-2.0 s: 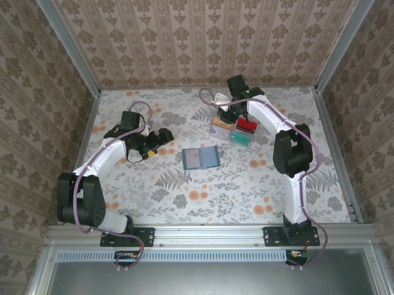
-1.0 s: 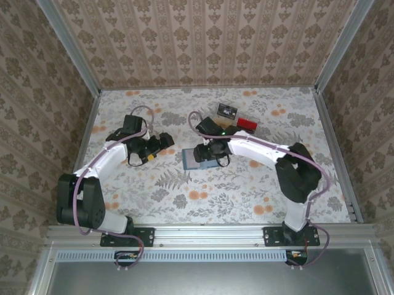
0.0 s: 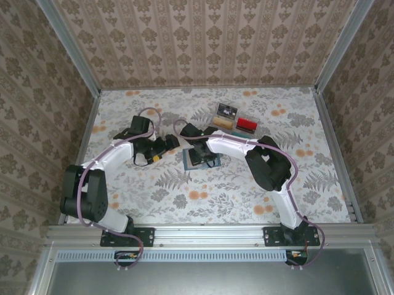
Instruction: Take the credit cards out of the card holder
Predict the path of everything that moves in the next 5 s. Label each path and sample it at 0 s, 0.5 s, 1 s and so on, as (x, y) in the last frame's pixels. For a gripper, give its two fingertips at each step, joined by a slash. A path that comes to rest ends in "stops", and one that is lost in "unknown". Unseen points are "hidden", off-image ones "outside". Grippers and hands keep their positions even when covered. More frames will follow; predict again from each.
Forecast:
robot's left gripper: (162, 157)/(177, 147) (175, 158)/(183, 153) (185, 157)/(189, 154) (188, 159)/(191, 156) (188, 159)/(192, 156) (189, 159)/(192, 156) (190, 158)/(193, 156) (190, 158)/(193, 156) (191, 156)/(193, 155) (192, 157)/(193, 156) (185, 154)/(187, 153)
robot's right gripper: (197, 161)/(207, 158) (199, 161)/(205, 159) (200, 160)/(206, 159) (202, 160)/(206, 159) (202, 160)/(205, 159) (202, 160)/(205, 160) (202, 160)/(205, 160) (202, 160)/(204, 160) (202, 160)/(205, 160) (201, 160)/(206, 160) (198, 150)/(207, 150)

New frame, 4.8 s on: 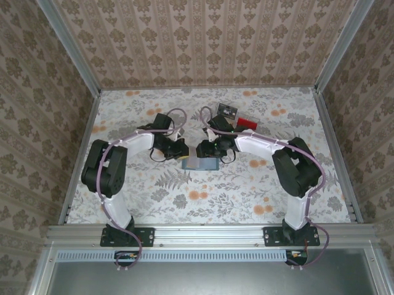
pale pink credit card: (193, 157) (193, 157) (197, 156) (198, 156) (198, 156) (198, 156) (198, 156) (198, 156) (188, 152) (181, 139) (185, 127)
robot's left gripper: (188, 156)/(189, 156) (189, 156)/(195, 153) (194, 152)/(203, 148) (187, 154)/(192, 150) (190, 158)/(195, 155) (192, 158)/(196, 156) (193, 157)/(196, 156) (193, 157)/(194, 157) (183, 153)/(183, 153) (176, 138)/(176, 138) (180, 129)/(180, 129)
robot's right gripper: (198, 155)/(207, 155) (201, 148)/(211, 148) (210, 145)/(220, 146) (200, 153)/(205, 153) (205, 159)/(208, 159) (205, 160)/(208, 160) (205, 161)/(207, 160) (205, 161)/(207, 161) (204, 160)/(208, 160) (193, 143)/(204, 147) (191, 125)/(196, 133)

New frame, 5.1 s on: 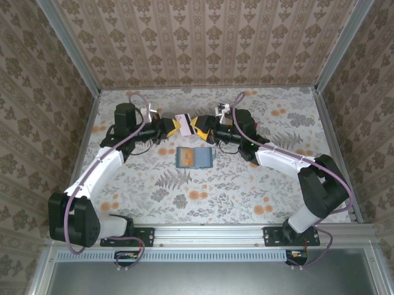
pale pink credit card: (185, 124) (184, 124) (194, 126) (214, 122) (221, 120) (219, 124) (217, 127) (220, 128) (220, 132) stops
robot's left gripper: (179, 126)/(179, 126) (178, 127)/(178, 127) (173, 138)/(178, 130) (154, 149)/(169, 139) (148, 151)/(164, 142) (145, 151)/(163, 142) (148, 153)/(164, 144) (150, 154)/(166, 145) (150, 155)/(166, 145) (151, 155)/(167, 146) (160, 160)/(176, 152)
robot's right gripper: (191, 123)/(195, 130) (191, 127)/(192, 129) (195, 134)/(195, 134) (226, 127)/(226, 127) (223, 124)/(223, 124) (219, 124)/(219, 124) (221, 127)/(222, 127) (224, 128)/(225, 127) (226, 132)/(226, 131) (225, 126)/(229, 121) (210, 138)/(221, 135)

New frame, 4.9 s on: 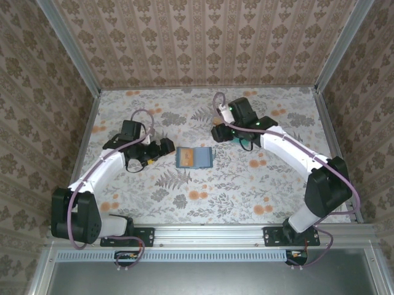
robot's left gripper: (157, 158)/(173, 150) (168, 164)/(182, 157) (175, 158)/(183, 155) (179, 159)/(182, 158) (179, 162)/(181, 161) (178, 165)/(180, 164) (178, 165)/(180, 164) (178, 165)/(180, 164) (180, 158)/(182, 157) (182, 161)/(184, 160) (182, 162)/(183, 161)
robot's right gripper: (215, 133)/(226, 128) (195, 158)/(203, 158) (191, 155)/(197, 156) (191, 157)/(196, 158) (191, 158)/(195, 159) (192, 159)/(195, 159) (190, 159)/(192, 160) (192, 160)/(192, 160) (195, 160)/(195, 161) (197, 160)/(198, 160) (194, 158)/(197, 160)

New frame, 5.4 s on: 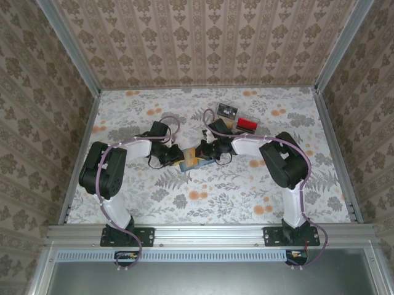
orange credit card: (191, 157) (201, 150) (197, 142) (191, 133) (189, 129) (197, 124) (215, 114) (219, 119) (222, 122) stops
robot's left gripper: (181, 161)/(183, 160) (176, 160)/(180, 158) (182, 142)/(188, 138) (188, 135)/(189, 135) (187, 130)/(187, 130) (175, 142)/(182, 136) (153, 156)/(170, 147) (151, 162)/(168, 153) stops
robot's right gripper: (196, 156)/(196, 156) (206, 153)/(207, 153) (199, 142)/(200, 142) (196, 135)/(196, 135) (192, 129)/(192, 131) (202, 123)/(202, 124) (222, 111)/(222, 111) (219, 121)/(220, 120) (224, 121)/(224, 121) stops

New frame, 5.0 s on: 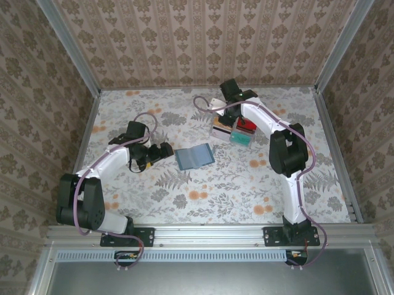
blue card holder: (195, 157) (195, 157) (195, 157) (198, 158) (201, 159) (203, 166) stops
robot's left gripper: (153, 164)/(170, 155) (152, 162)/(170, 154) (163, 163)/(176, 157) (175, 160)/(180, 156) (185, 154)/(185, 153) (178, 160)/(190, 158) (124, 141)/(146, 136) (106, 146)/(129, 141) (111, 146)/(133, 143) (118, 141)/(140, 141) (117, 140)/(138, 139)
robot's right gripper: (223, 121)/(224, 119) (224, 120)/(230, 114) (228, 135)/(240, 134) (231, 143)/(243, 144) (233, 142)/(244, 143) (246, 134)/(266, 136) (278, 133)/(303, 139) (277, 144)/(299, 149) (269, 134)/(291, 137) stops

